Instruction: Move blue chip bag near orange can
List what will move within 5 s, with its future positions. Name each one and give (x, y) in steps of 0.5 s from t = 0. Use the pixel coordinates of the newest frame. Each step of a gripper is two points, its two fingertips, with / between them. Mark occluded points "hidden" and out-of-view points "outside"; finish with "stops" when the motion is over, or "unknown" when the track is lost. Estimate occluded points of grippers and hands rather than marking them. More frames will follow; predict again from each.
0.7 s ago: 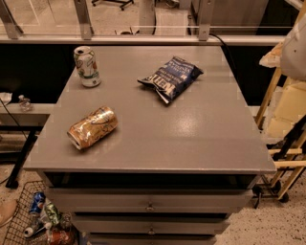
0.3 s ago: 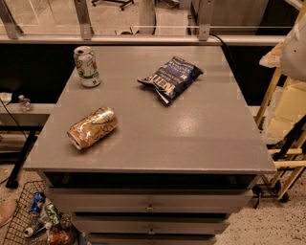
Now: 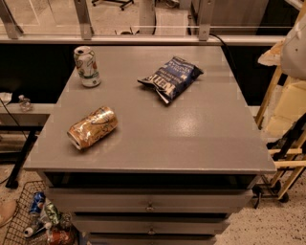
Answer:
blue chip bag: (171, 79) (171, 79) (171, 79) (171, 79) (171, 79) (171, 79) (171, 79) (176, 75) (190, 64) (189, 61) (179, 65)
robot gripper: (265, 139)/(259, 61) (245, 115)/(236, 43) (221, 101)/(209, 35) (200, 97)/(187, 37) (191, 101)/(178, 49) (181, 105)/(168, 61) (176, 100)/(167, 74) (177, 87)/(172, 78) (187, 69)/(184, 64) (187, 66)/(183, 61) (180, 70)/(175, 64)

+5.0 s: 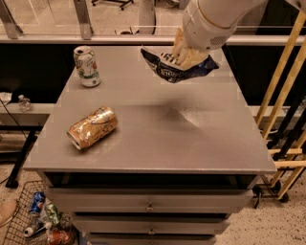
blue chip bag: (179, 65) (177, 72) (167, 79) (155, 86) (143, 92) (138, 98) (135, 103) (133, 106) (133, 107) (133, 112) (132, 112)
orange can: (93, 128) (93, 128) (93, 128) (93, 128) (93, 128) (93, 128) (92, 128) (91, 129) (90, 130) (82, 136) (81, 138)
robot gripper: (180, 70)/(175, 64) (178, 76)/(173, 70) (169, 82)/(164, 77) (157, 89)/(152, 83) (146, 94)/(141, 89) (142, 100)/(136, 94) (139, 105)/(133, 99) (137, 108)/(132, 102) (137, 109)/(131, 102) (144, 125)/(120, 82) (152, 132)/(117, 73)

